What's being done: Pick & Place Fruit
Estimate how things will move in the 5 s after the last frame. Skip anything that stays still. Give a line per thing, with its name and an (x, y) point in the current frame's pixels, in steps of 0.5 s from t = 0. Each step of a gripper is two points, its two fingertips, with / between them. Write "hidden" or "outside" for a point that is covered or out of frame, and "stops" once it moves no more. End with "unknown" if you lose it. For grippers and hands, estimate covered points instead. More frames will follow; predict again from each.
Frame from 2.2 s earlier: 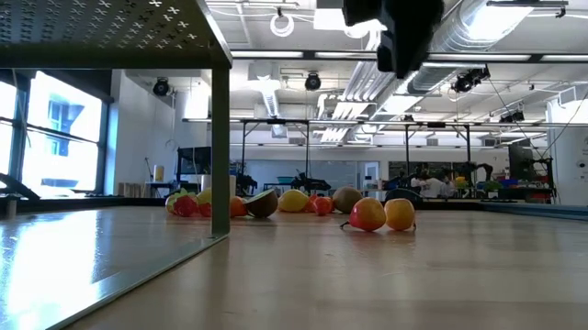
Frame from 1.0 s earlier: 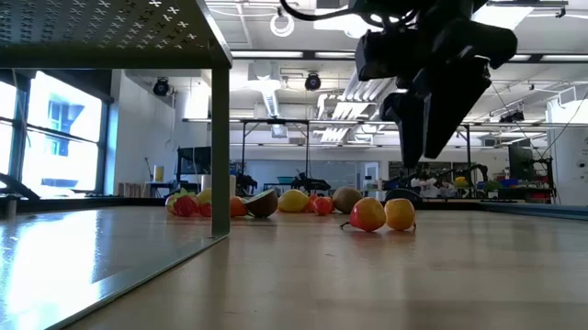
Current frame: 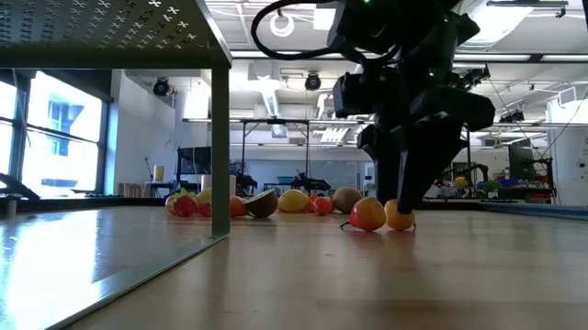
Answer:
yellow-orange cherry: (400, 214) (399, 214) (399, 214) (396, 190) (379, 110) hidden hidden hidden hidden hidden hidden
robot's right gripper: (401, 212)/(383, 209) (414, 229)/(393, 223) (403, 226)/(387, 222) (403, 215)/(393, 213) (362, 79)/(358, 90) outside outside outside outside outside outside

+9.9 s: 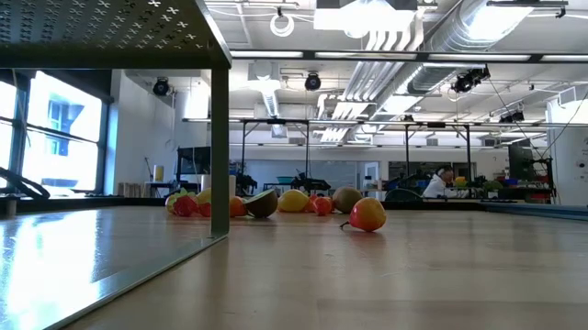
robot's right gripper: outside outside outside outside outside outside outside (347, 47)/(356, 81) (350, 144)/(382, 165) (351, 184)/(389, 199) (347, 205)/(385, 216)

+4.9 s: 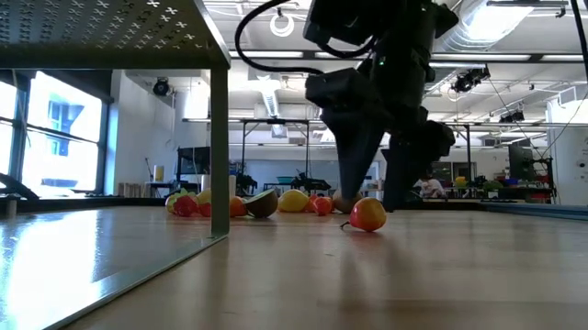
red-orange cherry: (367, 214) (367, 214) (367, 214) (366, 211) (356, 178) (333, 81) (320, 6) hidden hidden hidden hidden
robot's right gripper: (348, 198)/(386, 210) (350, 212)/(380, 219) (357, 213)/(375, 218) (358, 213)/(374, 217) (345, 189)/(361, 197) (326, 79)/(338, 93) outside outside outside outside outside

